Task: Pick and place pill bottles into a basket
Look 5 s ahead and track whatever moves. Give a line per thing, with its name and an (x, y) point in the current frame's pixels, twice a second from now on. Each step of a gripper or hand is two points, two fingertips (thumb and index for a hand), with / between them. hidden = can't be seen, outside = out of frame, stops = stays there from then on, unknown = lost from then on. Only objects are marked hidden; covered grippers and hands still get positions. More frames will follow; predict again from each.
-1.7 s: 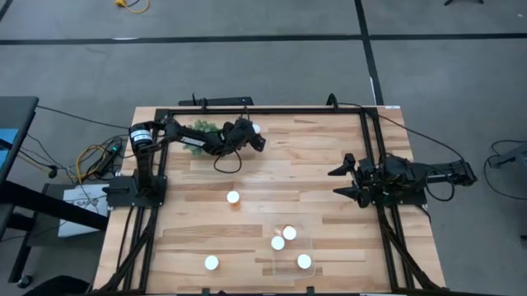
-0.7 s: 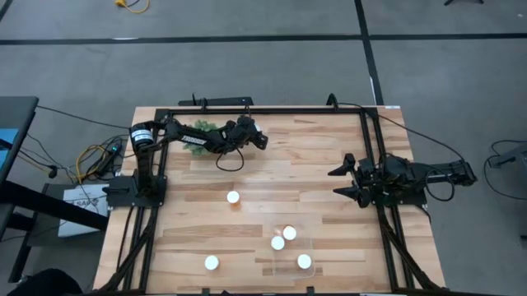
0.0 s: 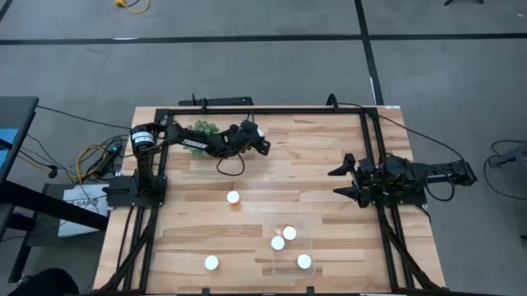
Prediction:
orange pill bottle with white cap: (259, 136) (281, 143) (297, 184) (298, 226) (301, 248) (301, 240) (301, 230) (301, 234) stops
robot's left gripper: (258, 133)/(265, 137) (280, 137)/(287, 142) (299, 177)/(305, 186) (297, 219)/(301, 230) (303, 242)/(305, 254) (302, 234)/(304, 246) (302, 224)/(304, 235) (304, 232)/(305, 244) stops

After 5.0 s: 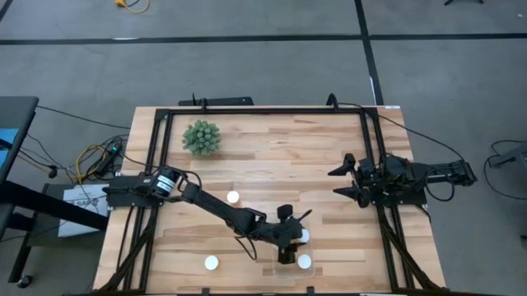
robot's left gripper: (305, 230)/(306, 243) (304, 228)/(306, 244) (302, 210)/(305, 226) (267, 195)/(274, 209) (241, 198)/(251, 208) (224, 191)/(236, 197) (224, 193)/(236, 198) (220, 207)/(230, 216) (220, 199)/(229, 208) (225, 197)/(234, 207) (231, 191)/(240, 201)

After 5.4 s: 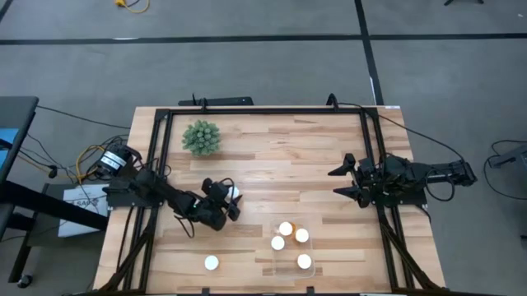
orange pill bottle with white cap: (234, 195) (237, 195) (252, 204) (268, 225) (283, 250) (293, 255) (293, 249) (291, 246) stops
robot's left gripper: (234, 187)/(243, 195) (238, 188)/(243, 194) (261, 195)/(265, 202) (274, 221)/(275, 230) (294, 255)/(294, 265) (302, 249)/(303, 259) (299, 244)/(299, 254) (298, 239)/(298, 250) stops

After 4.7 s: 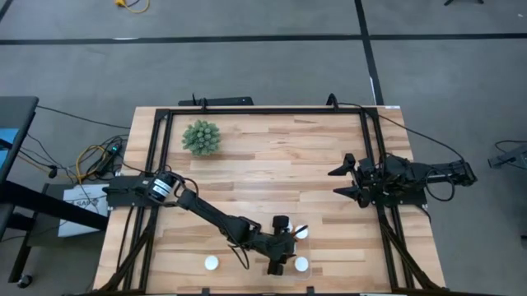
orange pill bottle with white cap: (301, 232) (300, 228) (298, 225) (296, 224) (297, 221) stops
orange pill bottle with white cap: (290, 247) (289, 242) (288, 239) (287, 237) (287, 234) stops
orange pill bottle with white cap: (287, 227) (287, 224) (286, 222) (285, 220) (285, 217) stops
orange pill bottle with white cap: (301, 264) (301, 259) (300, 256) (299, 255) (299, 251) (298, 248) stops
clear plastic basket: (290, 249) (289, 246) (288, 243) (287, 242) (287, 239) (286, 236) stops
robot's left gripper: (297, 242)/(296, 254) (297, 239)/(297, 251) (294, 231)/(293, 243) (293, 231)/(293, 244) (290, 228)/(291, 246) (289, 214)/(292, 233) (263, 221)/(266, 241) (221, 244)/(220, 265) (197, 259)/(199, 281) (207, 261)/(211, 280) (217, 249)/(222, 267)

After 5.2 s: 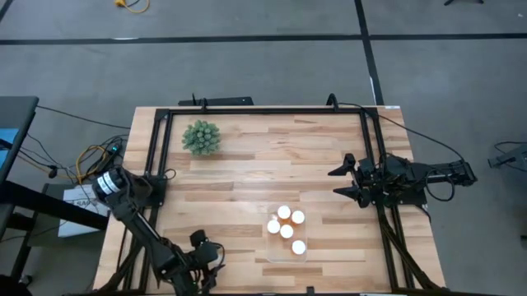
orange pill bottle with white cap: (215, 260) (226, 254) (245, 248) (267, 247) (275, 237) (275, 241) (276, 245) (276, 248) hidden hidden hidden
robot's left gripper: (221, 250)/(225, 265) (223, 252)/(226, 261) (251, 240)/(253, 251) (278, 241)/(279, 253) (287, 227)/(290, 238) (293, 234)/(296, 244) (286, 240)/(288, 251) (287, 240)/(289, 252) (287, 244)/(288, 257) (285, 241)/(286, 257) (297, 238)/(299, 256)

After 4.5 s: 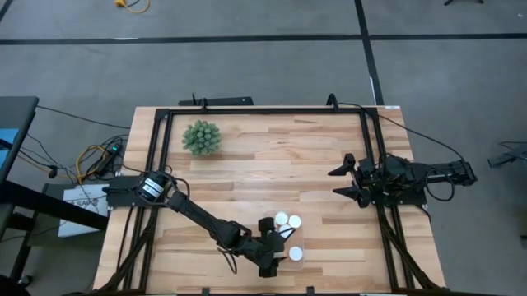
human hand: outside outside outside outside outside (43, 285)/(50, 292) (36, 279)/(47, 288) stops
robot's left gripper: (285, 241)/(286, 257) (297, 238)/(299, 256) (292, 219)/(294, 239) (259, 185)/(264, 202) (221, 174)/(221, 190) (197, 170)/(191, 185) (188, 177)/(179, 193) (191, 185)/(181, 201) (198, 195)/(189, 210) (199, 198)/(190, 214) (202, 185)/(197, 201)

